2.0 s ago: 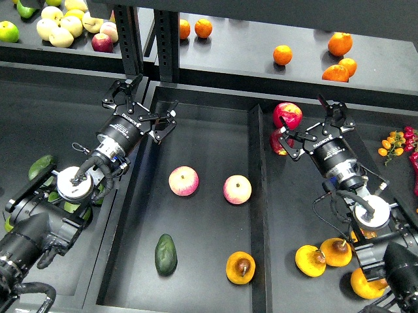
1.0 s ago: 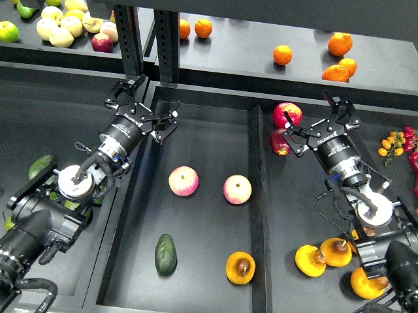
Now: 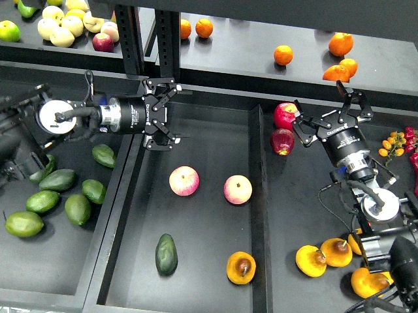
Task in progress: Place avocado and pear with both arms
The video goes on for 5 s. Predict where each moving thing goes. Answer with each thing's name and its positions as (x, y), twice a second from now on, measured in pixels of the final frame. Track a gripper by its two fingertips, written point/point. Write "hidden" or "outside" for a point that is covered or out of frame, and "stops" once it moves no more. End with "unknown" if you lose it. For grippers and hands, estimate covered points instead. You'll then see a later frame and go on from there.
dark green avocado: (166, 255) (166, 255) (166, 255) (166, 255) (166, 255) (166, 255) (166, 255) (166, 254) (165, 254) (172, 224) (129, 187)
robot's left gripper: (186, 98)/(181, 136) (207, 169)/(173, 180) (215, 232)/(179, 234) (205, 254)/(171, 251) (192, 247)/(158, 242) (182, 249)/(150, 245) (180, 257)/(148, 252) (170, 250)/(150, 246) (171, 245)/(153, 242) (179, 222)/(161, 219) (141, 179)/(121, 180)

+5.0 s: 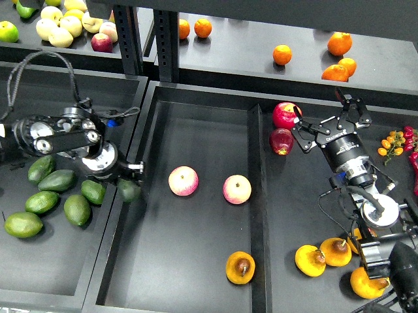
dark green avocado: (128, 186) (59, 208) (66, 221) (80, 230) (85, 231) stops
robot's left gripper: (139, 179)/(119, 180) (66, 197)/(44, 201) (65, 204)/(37, 211) (76, 196)/(40, 206) (105, 152)/(77, 168) (145, 93)/(142, 128) (146, 72)/(171, 105) (104, 63)/(141, 84) (103, 67)/(140, 87) (104, 67)/(141, 87) (105, 71)/(141, 92)
robot's right gripper: (338, 94)/(300, 110) (336, 93)/(299, 109) (336, 93)/(298, 110) (336, 94)/(298, 110) (336, 94)/(299, 110) (338, 93)/(300, 108) (339, 92)/(301, 107) (338, 92)/(300, 107) (293, 94)/(271, 128) (288, 136)/(301, 172) (257, 205)/(279, 235)

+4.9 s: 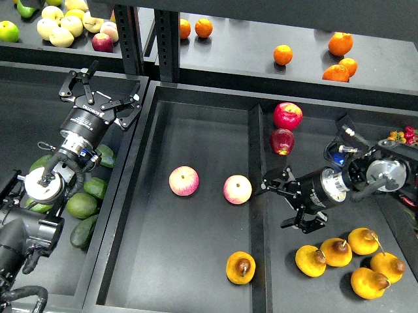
yellow pear with brown top: (240, 268) (240, 268) (240, 268) (240, 268) (240, 268) (240, 268) (240, 268) (240, 272) (248, 270) (256, 256) (265, 229)
robot's left gripper: (105, 71)/(141, 91) (107, 72)/(143, 93) (107, 72)/(143, 93) (108, 73)/(144, 94) (110, 74)/(145, 95) (112, 74)/(147, 96) stops
robot's right gripper: (256, 196)/(278, 226) (260, 234)/(284, 262) (254, 242)/(277, 270) (252, 242)/(273, 271) (246, 235)/(265, 265) (243, 244)/(263, 275) (243, 254)/(261, 279) (245, 261)/(256, 277) (252, 264)/(258, 274) (256, 248)/(260, 254) (259, 224)/(262, 230)

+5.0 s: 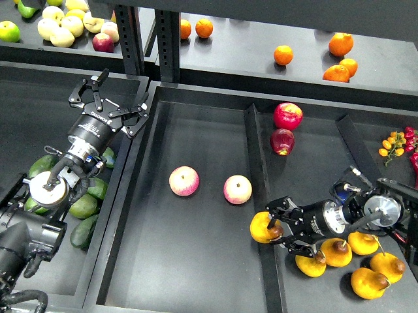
yellow pear with brown top: (266, 228) (296, 253) (301, 277) (299, 289) (296, 284) (295, 282) (296, 288) stops
robot's left gripper: (113, 77)/(148, 99) (116, 79)/(150, 101) (117, 79)/(151, 102) (117, 79)/(151, 102) (117, 79)/(151, 102) (118, 80)/(152, 103) (119, 80)/(153, 102) (119, 78)/(153, 101) (119, 78)/(153, 100) (118, 79)/(153, 101) (127, 82)/(160, 106)
robot's right gripper: (262, 223)/(265, 229) (305, 254)/(308, 262) (308, 271)/(312, 279) (304, 284)/(308, 295) (299, 277)/(308, 297) (294, 263)/(303, 287) (293, 215)/(298, 247) (300, 162)/(294, 198) (290, 128)/(269, 160) (283, 92)/(250, 113) (316, 100)/(280, 117)

